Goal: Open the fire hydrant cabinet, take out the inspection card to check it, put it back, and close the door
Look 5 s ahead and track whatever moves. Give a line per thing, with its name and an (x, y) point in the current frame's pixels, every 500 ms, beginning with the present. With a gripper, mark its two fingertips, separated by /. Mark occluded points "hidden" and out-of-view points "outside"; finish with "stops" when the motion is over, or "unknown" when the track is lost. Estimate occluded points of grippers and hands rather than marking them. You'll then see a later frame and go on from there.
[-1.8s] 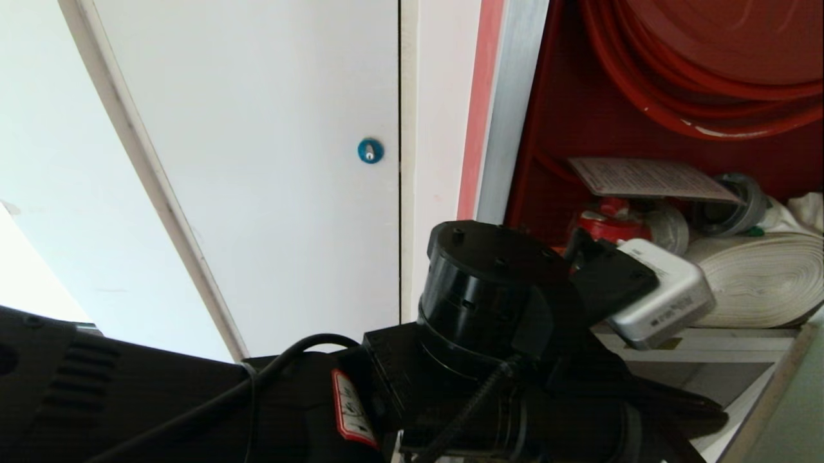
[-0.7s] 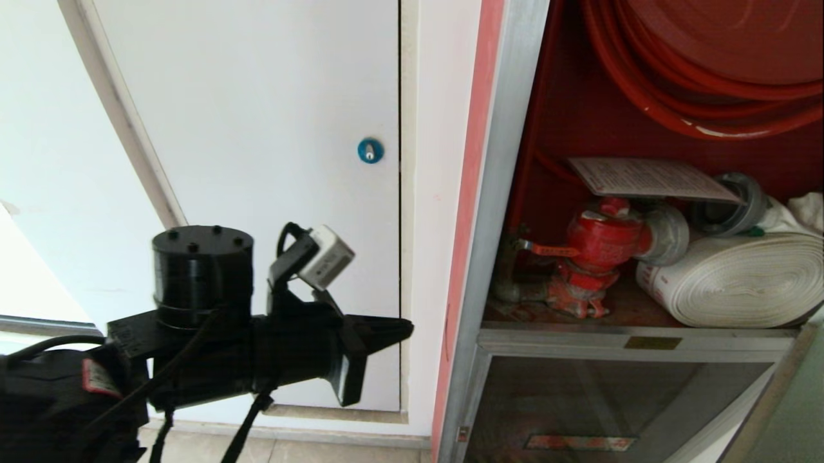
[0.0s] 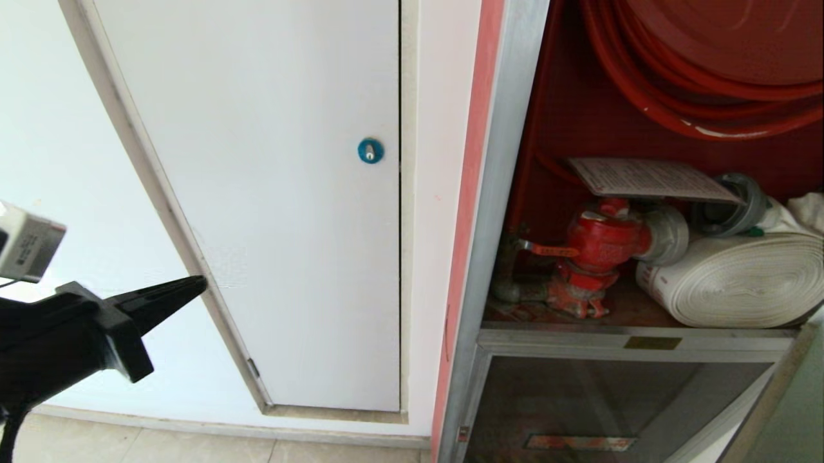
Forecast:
metal-framed glass cabinet door: (791, 412) (791, 412) (791, 412) (791, 412) (791, 412) (791, 412) (791, 412) (791, 412) (791, 412) (767, 363) (743, 315)
left gripper: (202, 278)/(205, 284) (155, 329)/(159, 336) (103, 409)/(109, 415) outside outside outside outside outside outside outside outside

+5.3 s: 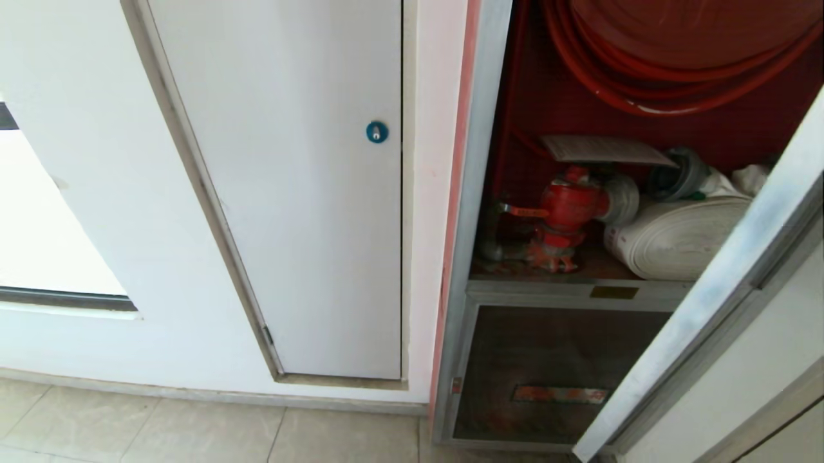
metal-framed glass cabinet door: (727, 283) (706, 175) (679, 153) (671, 148) stops

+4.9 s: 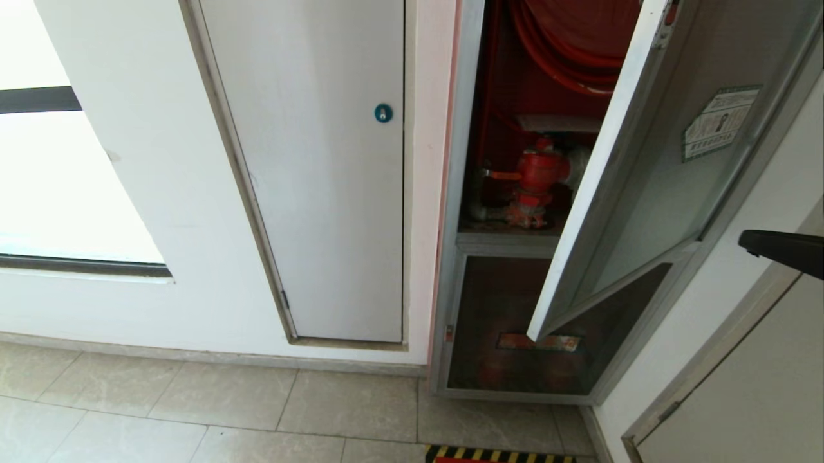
right gripper: (740, 242)/(743, 234) (658, 201)/(660, 194) (601, 171)/(602, 165) (567, 151)/(569, 146) (556, 138)/(557, 133) (551, 133)/(553, 128) (547, 130)/(549, 125) (542, 128)/(545, 122) (540, 118)/(543, 113) (559, 115)/(561, 110) (566, 113)/(569, 108)

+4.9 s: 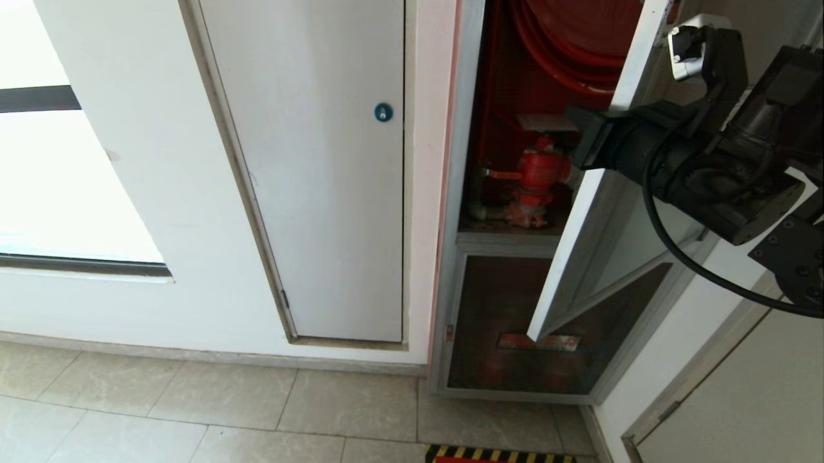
metal-framed glass cabinet door: (671, 148) (675, 150) (680, 152) (688, 156) (697, 162) (704, 172) (704, 181) (707, 192) (719, 207) (734, 222) (749, 220)
right gripper: (565, 113)/(568, 108) (573, 115)/(577, 109) (582, 116)/(586, 111) (598, 117)/(602, 112) (618, 114)/(623, 109) (646, 107)/(651, 102) (662, 108)/(669, 103) (677, 104)/(684, 99) (706, 99)/(712, 95) (757, 92)/(765, 87) (807, 98)/(815, 93)

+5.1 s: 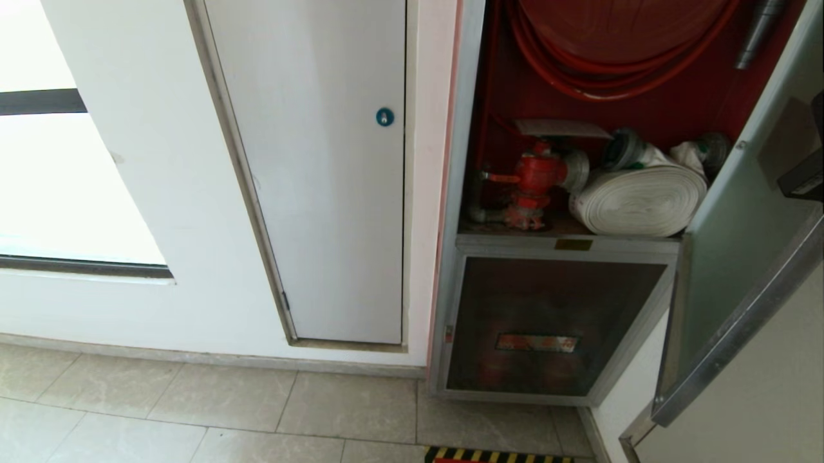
metal-framed glass cabinet door: (751, 220) (760, 229) (762, 233) (765, 240) (768, 245) (771, 249) (772, 248) (773, 242) (774, 237) (775, 234) (776, 228)

